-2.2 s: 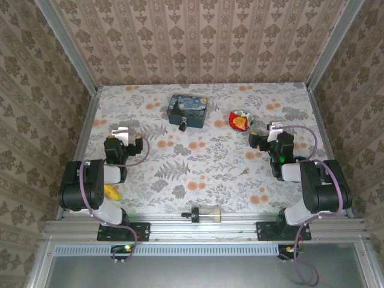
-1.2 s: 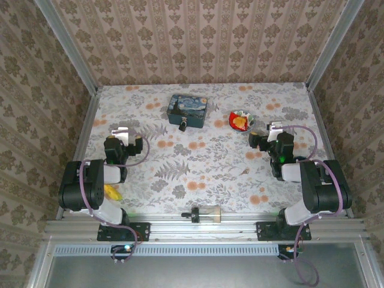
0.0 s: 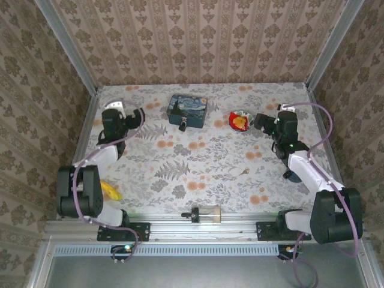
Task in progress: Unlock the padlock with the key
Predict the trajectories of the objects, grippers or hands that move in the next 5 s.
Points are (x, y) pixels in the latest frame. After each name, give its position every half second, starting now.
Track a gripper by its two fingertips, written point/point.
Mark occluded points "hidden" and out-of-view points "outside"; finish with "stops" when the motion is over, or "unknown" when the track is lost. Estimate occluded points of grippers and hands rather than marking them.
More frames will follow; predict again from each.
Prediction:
blue Starry Night tin box: (187, 111) (187, 111) (187, 111) (187, 113) (183, 123) (181, 140) (180, 138) stops
black padlock: (183, 125) (183, 125) (183, 125) (183, 127) (182, 137) (182, 155) (182, 153) stops
robot's left gripper: (120, 114)/(139, 110) (150, 101)/(165, 96) (162, 105)/(171, 102) (170, 110)/(176, 109) (165, 125)/(169, 124) (161, 146)/(166, 145) (158, 142)/(165, 140) (156, 139)/(172, 133) (146, 134)/(165, 127) (150, 133)/(169, 128) (152, 132)/(171, 127)
robot's right gripper: (261, 116)/(282, 122) (225, 107)/(244, 111) (202, 109)/(215, 111) (197, 113)/(206, 115) (194, 122)/(201, 123) (191, 139)/(199, 139) (184, 132)/(195, 133) (184, 131)/(200, 130) (212, 140)/(225, 139) (243, 170)/(253, 170) (245, 169)/(253, 170)

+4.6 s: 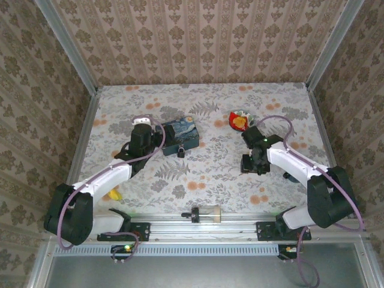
small metal key: (244, 172) (244, 172) (244, 172) (244, 168) (241, 160) (233, 146) (225, 139) (224, 139) (223, 139) (223, 139) (213, 144)
robot's left gripper: (151, 133)/(169, 128) (152, 132)/(171, 127) (152, 132)/(171, 127) (152, 129)/(171, 125) (167, 124)/(185, 133) (196, 131)/(207, 145) (216, 135)/(222, 149) (224, 139)/(228, 146) (226, 141)/(227, 144) (226, 142)/(226, 142) (212, 145)/(212, 145)
robot's right gripper: (245, 170)/(255, 171) (245, 169)/(252, 170) (244, 170)/(249, 171) (246, 170)/(247, 170) (243, 156)/(243, 156) (231, 143)/(232, 143) (226, 135)/(226, 135) (224, 135)/(225, 135) (224, 135)/(224, 135) (223, 135)/(223, 136) (224, 135)/(228, 136)

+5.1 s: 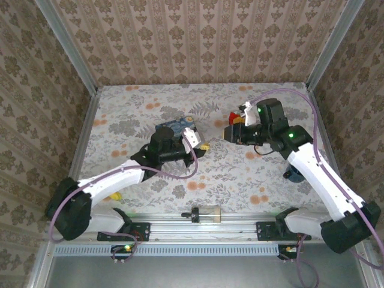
small metal key: (210, 145) (200, 155) (197, 157) (197, 158) (197, 155) (201, 142) (199, 131) (193, 121) (193, 121) (192, 121) (191, 125)
robot's left gripper: (209, 147)/(209, 147) (196, 159)/(196, 159) (194, 162)/(194, 162) (194, 162)/(194, 162) (193, 162)/(193, 162) (180, 139)/(187, 151) (179, 124)/(185, 129) (186, 119)/(188, 121) (189, 119)/(190, 119) (190, 118)/(190, 118) (190, 121)/(190, 121)
robot's right gripper: (222, 135)/(226, 135) (201, 144)/(205, 140) (195, 155)/(197, 150) (194, 159)/(196, 155) (196, 156)/(196, 156) (202, 144)/(203, 144) (201, 124)/(201, 124) (197, 121)/(197, 121) stops

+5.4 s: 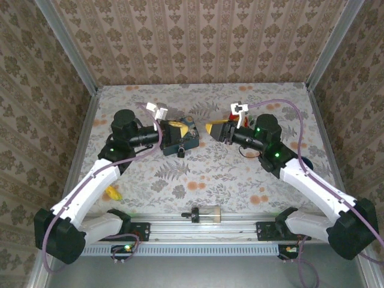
small metal key: (190, 128) (199, 148) (200, 152) (200, 152) (200, 152) (201, 152) (203, 151) (208, 154) (213, 157) (219, 154) (220, 153)
robot's left gripper: (188, 128)/(188, 128) (196, 146)/(196, 146) (198, 150)/(198, 150) (198, 148)/(198, 148) (198, 148)/(198, 148) (198, 148)/(198, 148) (180, 130)/(190, 138) (175, 141)/(190, 145) (175, 150)/(187, 152) (173, 151)/(185, 153) (173, 148)/(184, 149)
robot's right gripper: (206, 126)/(210, 124) (202, 148)/(204, 143) (202, 154)/(204, 150) (201, 156)/(203, 153) (201, 155)/(202, 152) (202, 154)/(202, 154) (208, 155)/(208, 154) (214, 159)/(215, 159) (215, 162)/(215, 162) (222, 156)/(222, 156) (222, 156)/(222, 156)

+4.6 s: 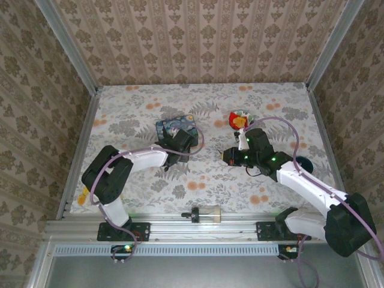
blue Starry Night tin box: (178, 133) (177, 132) (177, 130) (178, 128) (181, 130) (187, 132) (194, 134) stops
small metal key: (220, 153) (220, 152) (220, 151) (220, 151) (220, 154) (221, 160) (219, 164) (215, 161) (212, 159) (209, 158) (209, 158)
robot's left gripper: (173, 150)/(184, 152) (174, 147)/(184, 148) (172, 146)/(184, 147) (176, 145)/(182, 146) (181, 146)/(186, 146) (194, 150)/(198, 149) (203, 152)/(206, 149) stops
robot's right gripper: (223, 156)/(223, 156) (222, 156)/(222, 156) (222, 154)/(222, 154) (222, 154)/(222, 154) (222, 154)/(223, 154) (223, 162)/(223, 162) (220, 166)/(220, 166) (216, 164)/(216, 164) (211, 161)/(212, 161) stops

